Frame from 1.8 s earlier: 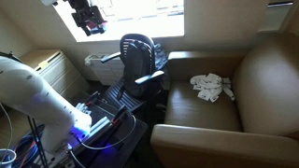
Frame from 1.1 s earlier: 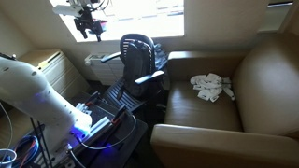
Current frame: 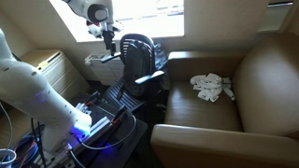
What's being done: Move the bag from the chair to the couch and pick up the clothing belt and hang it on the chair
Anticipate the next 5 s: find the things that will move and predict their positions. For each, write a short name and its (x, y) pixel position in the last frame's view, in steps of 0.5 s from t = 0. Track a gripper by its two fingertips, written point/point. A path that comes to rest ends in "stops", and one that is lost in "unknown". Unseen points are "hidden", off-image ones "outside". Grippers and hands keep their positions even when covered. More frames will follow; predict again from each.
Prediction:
black backpack: (139, 69) (139, 69) (139, 69) (139, 69) (139, 69) (139, 69) (139, 69) (139, 69) (139, 69) (142, 60) (147, 49)
gripper: (113, 55)/(108, 50) (117, 60)/(114, 54) (127, 55)/(128, 48) (127, 52)/(130, 45) (128, 52)/(132, 45) (127, 50)/(131, 42) (129, 52)/(133, 44) (129, 53)/(133, 47) (131, 52)/(132, 50) (143, 41)/(143, 41) (157, 17)/(157, 16)

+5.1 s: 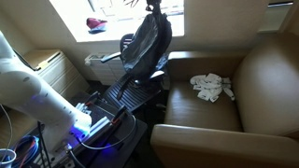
black backpack: (147, 47) (163, 38) (170, 38) (184, 41) (204, 46) (223, 77) (210, 83) (211, 63) (199, 49) (190, 40) (188, 37)
gripper: (160, 13)/(160, 13) outside outside outside outside (261, 36)/(262, 36) (237, 51)/(238, 50) (228, 12)/(229, 12) outside outside outside

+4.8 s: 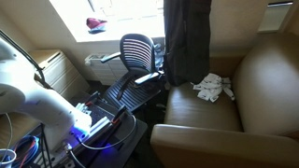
black backpack: (188, 37) (189, 36) (194, 30) (219, 23) (234, 33) (213, 64) (215, 89) (220, 94) (225, 97) (228, 100) (228, 101)
gripper: outside outside outside outside outside (225, 23)/(226, 23) (208, 74)/(209, 74) (203, 87)/(208, 88) (222, 58)/(238, 53) (214, 56)/(232, 52) (194, 25)/(210, 16)

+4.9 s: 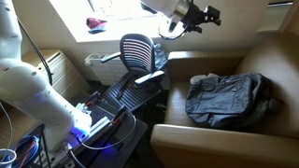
gripper: (201, 31)/(218, 23) (185, 21)/(200, 11) (159, 23)/(172, 15) (143, 20)/(155, 11) (125, 20)/(136, 13) (110, 17)/(121, 10) (104, 32)/(114, 24) (97, 42)/(105, 34) (94, 53)/(101, 46) (96, 72)/(102, 66) (99, 75)/(104, 70)

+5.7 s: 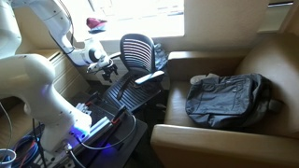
gripper: (111, 82)/(116, 75) (110, 82)/(116, 76) (112, 88)/(120, 83) (111, 91)/(119, 86) (114, 88)/(123, 84) (114, 92)/(123, 89) (114, 91)/(123, 89) (124, 89)/(131, 88) (121, 87)/(129, 84) (122, 88)/(129, 84) (122, 89)/(126, 86)

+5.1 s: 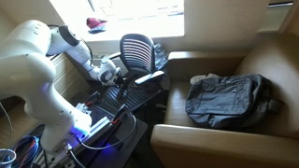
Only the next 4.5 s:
dark clothing belt: (129, 85) (129, 86) (132, 84) (135, 81) (134, 80) (134, 78) (141, 62) (149, 45) (158, 35) (164, 31)
gripper: (122, 89)/(126, 87) (125, 88)/(125, 88) (133, 82)/(133, 82) (141, 72)/(141, 72) (146, 59)/(146, 59) (138, 73)/(138, 73) (150, 51)/(150, 51) (160, 26)/(160, 26) (181, 7)/(181, 7) outside

